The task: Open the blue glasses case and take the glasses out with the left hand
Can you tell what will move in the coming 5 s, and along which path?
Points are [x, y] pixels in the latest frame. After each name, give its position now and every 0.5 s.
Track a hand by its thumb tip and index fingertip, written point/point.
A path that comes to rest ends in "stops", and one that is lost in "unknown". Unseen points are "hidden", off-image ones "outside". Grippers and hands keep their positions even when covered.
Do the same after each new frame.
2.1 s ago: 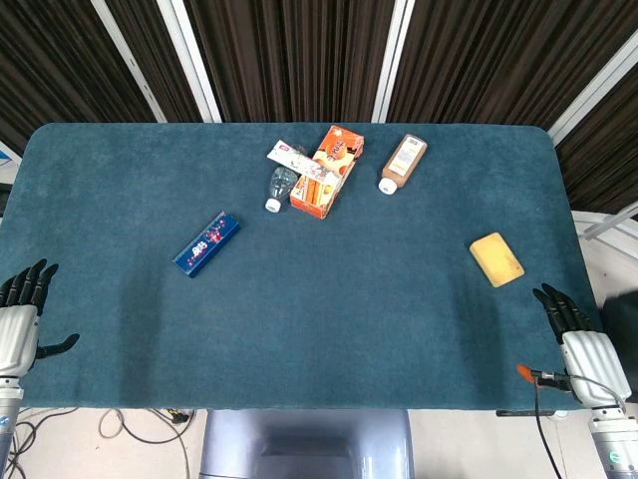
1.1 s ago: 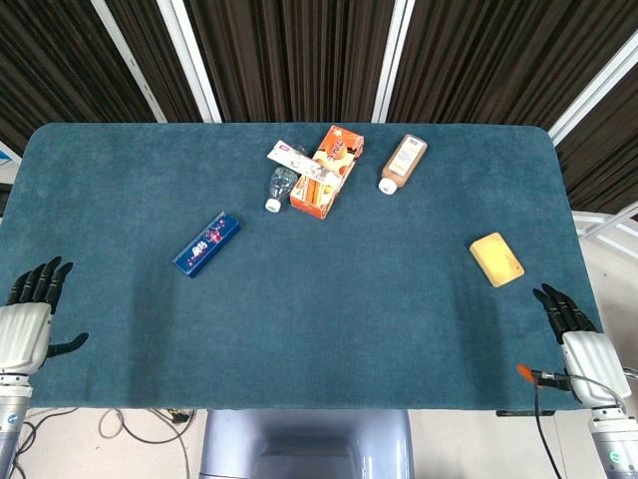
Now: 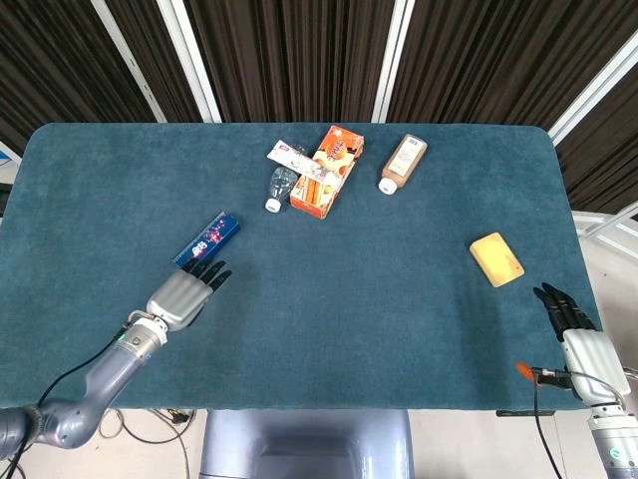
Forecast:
blue glasses case: [206, 243] [206, 243] [203, 241] [202, 241] [202, 241] [202, 241] [203, 243] [197, 260] [186, 273] stops
left robot hand: [200, 305]/[230, 271] [194, 304]/[219, 274] [169, 295]/[192, 260] [159, 280]/[178, 242] [181, 264]/[198, 226] [195, 265]/[212, 226] [195, 269]/[212, 228] [186, 289]/[204, 246] [169, 301]/[183, 254] [161, 293]/[171, 240] [162, 288]/[171, 237]

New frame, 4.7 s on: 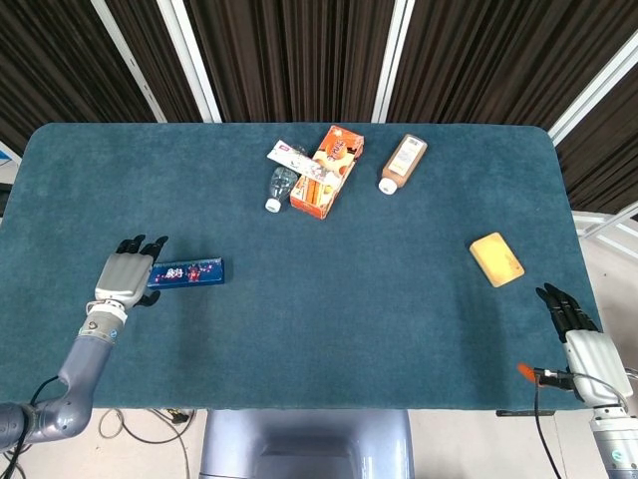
blue glasses case: [186, 273] [186, 273] [186, 273] [186, 273] [186, 273] [187, 272] [189, 269] [189, 267] [189, 266] [190, 256] [190, 254]
left robot hand: [158, 291]/[166, 237] [164, 286]/[173, 237] [170, 285]/[180, 238] [174, 284]/[184, 239] [175, 284]/[186, 239] [175, 282]/[186, 239] [177, 277]/[187, 236] [176, 271]/[185, 232] [175, 262]/[183, 225] [159, 240]/[162, 202] [153, 255]/[157, 208]

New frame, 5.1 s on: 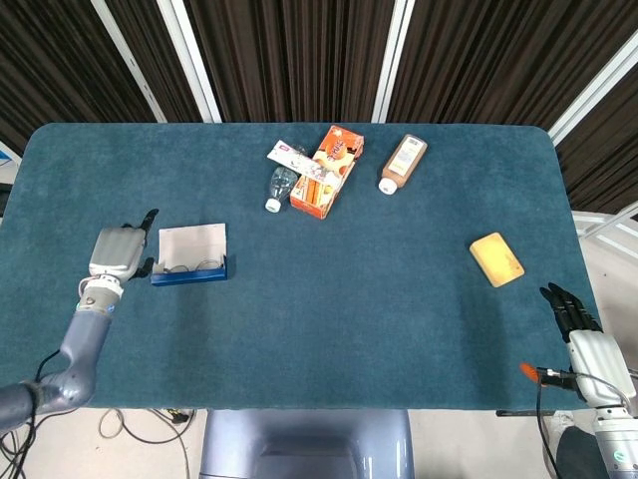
blue glasses case: [190, 254] [190, 254] [190, 254] [185, 262] [187, 291] [196, 303] [197, 305] [197, 307] [195, 319] [194, 324] [193, 324]
wire-rimmed glasses: [193, 269] [193, 269] [193, 269] [194, 273] [203, 287] [208, 293] [209, 294] [209, 294] [198, 301] [191, 306] [190, 306]
left robot hand: [153, 259]/[157, 211] [149, 296]/[161, 256] [149, 307]/[161, 269] [152, 322]/[166, 285] [187, 348]/[205, 316] [215, 330]/[232, 294] [209, 301]/[227, 259] [194, 301]/[210, 263] [170, 314]/[183, 276] [159, 316]/[170, 282] [178, 304]/[184, 279]

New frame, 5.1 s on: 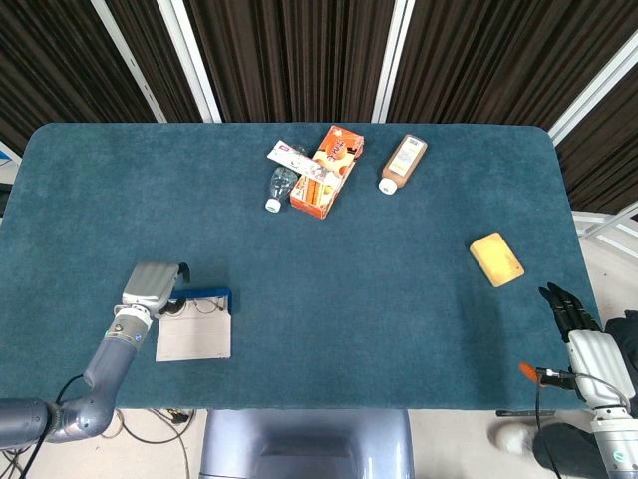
blue glasses case: [193, 324] [193, 324] [193, 324] [193, 324] [191, 321] [183, 303] [167, 286] stops
wire-rimmed glasses: [190, 306] [190, 306] [190, 306] [190, 306] [189, 303] [180, 284] [163, 272] [158, 290] [158, 313] stops
left robot hand: [183, 300]/[187, 278] [190, 301]/[194, 281] [192, 301]/[195, 285] [192, 301]/[195, 287] [190, 298]/[194, 284] [179, 280]/[182, 265] [161, 264]/[165, 249] [156, 266]/[160, 250] [155, 268]/[158, 247] [155, 279]/[157, 240] [160, 300]/[167, 280]

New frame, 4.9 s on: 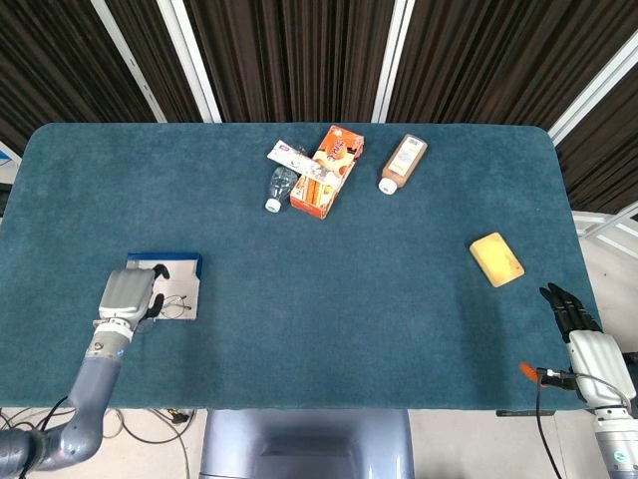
left robot hand: [161, 295]/[167, 275] [154, 316]/[163, 299] [149, 313]/[158, 295] [158, 314]/[167, 296] [171, 320]/[180, 300] [185, 328]/[195, 312] [187, 328]/[193, 304] [177, 324]/[179, 306] [165, 320]/[166, 307] stops

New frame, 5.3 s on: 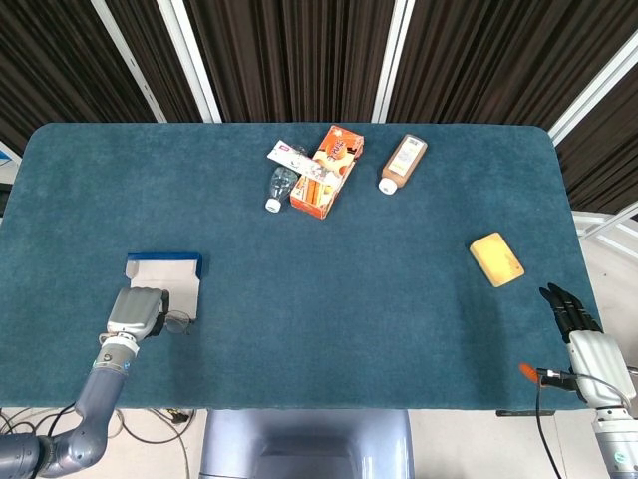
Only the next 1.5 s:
wire-rimmed glasses: [163, 321] [165, 315] [201, 304] [236, 300]
left robot hand: [163, 316]/[166, 310] [167, 311]/[169, 305] [202, 300]/[205, 294] [238, 296]/[240, 290]

